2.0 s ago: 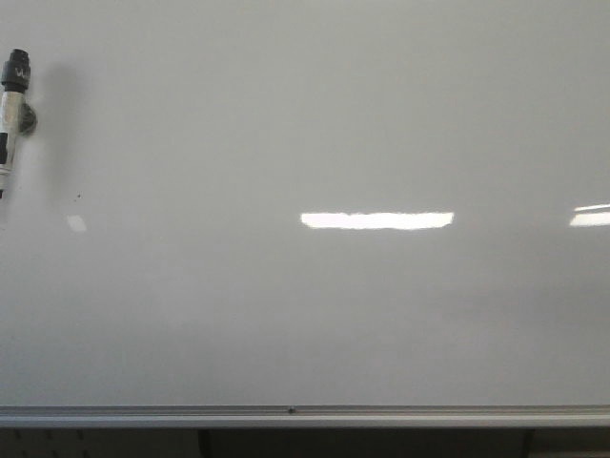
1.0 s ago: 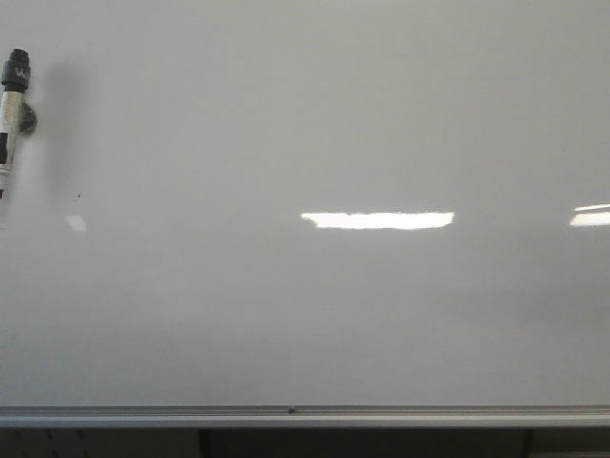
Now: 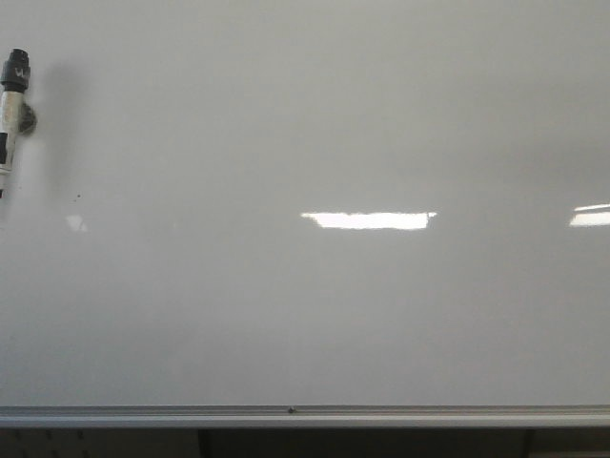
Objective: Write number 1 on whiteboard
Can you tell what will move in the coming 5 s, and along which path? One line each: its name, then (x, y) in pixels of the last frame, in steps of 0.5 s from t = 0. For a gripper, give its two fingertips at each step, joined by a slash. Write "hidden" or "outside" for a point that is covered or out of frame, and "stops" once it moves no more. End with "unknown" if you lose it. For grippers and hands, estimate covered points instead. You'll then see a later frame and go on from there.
black-capped white marker with taped magnet: (11, 119) (11, 119) (11, 119) (11, 119) (11, 119) (11, 119) (11, 119) (13, 119) (52, 112) (98, 103) (144, 106)
left gripper: outside outside outside outside outside (37, 93)/(33, 153) (50, 117)/(40, 171) (53, 123)/(27, 176) (68, 146)/(40, 190) (86, 174)/(60, 207) (113, 206)/(86, 234)

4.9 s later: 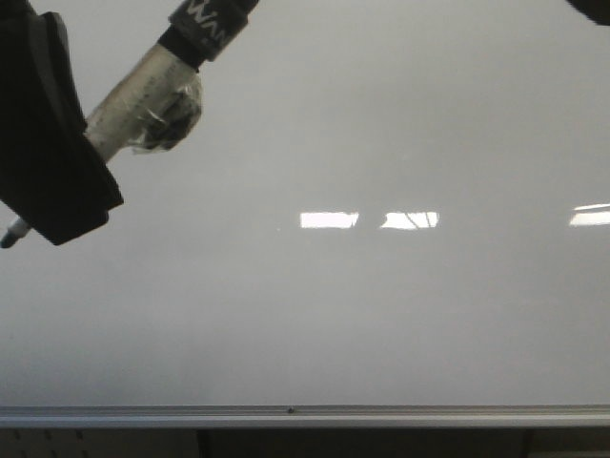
black-capped white marker with taped magnet: (140, 105) (154, 108) (154, 108) (180, 120) (381, 112) hidden hidden hidden hidden hidden hidden
left gripper: (111, 203)/(84, 231) (119, 215)/(91, 243) (119, 215)/(91, 244) (101, 180)/(72, 217) outside outside outside outside outside outside outside
right gripper: (578, 4)/(599, 19) (315, 35)/(356, 64) (246, 46)/(285, 73) (228, 63)/(268, 87) (418, 54)/(461, 72) outside outside outside outside outside outside

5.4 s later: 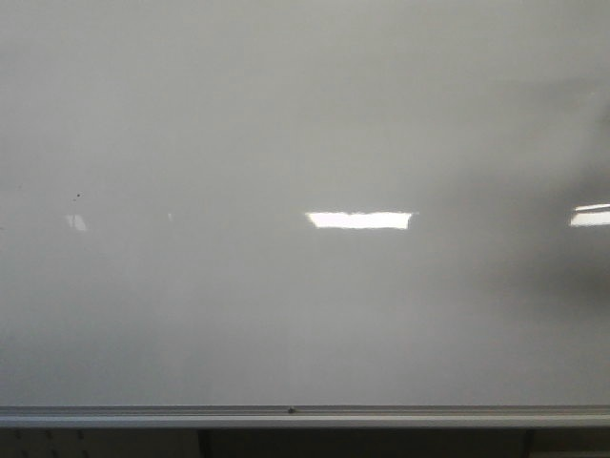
black-capped white marker with taped magnet: hidden hidden hidden (581, 34) (517, 47) (481, 53) (480, 53) hidden hidden (0, 100) (0, 109)
left gripper: outside outside outside outside (318, 2)/(286, 31) (381, 63)/(351, 93) (426, 105)/(400, 134) (263, 64)/(243, 85) (29, 10)/(15, 23) outside outside

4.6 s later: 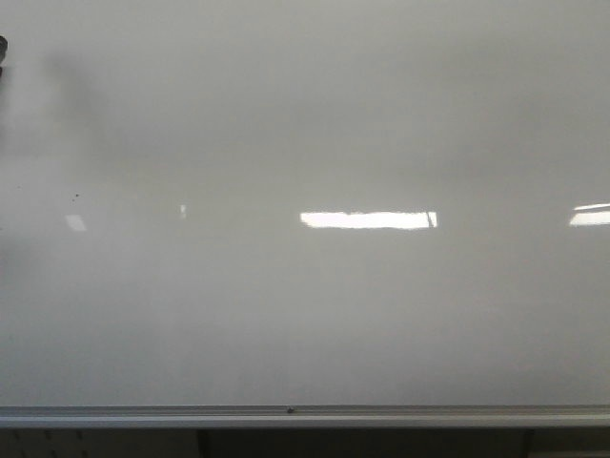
black-capped white marker with taped magnet: (0, 100) (1, 112) (1, 122) stops

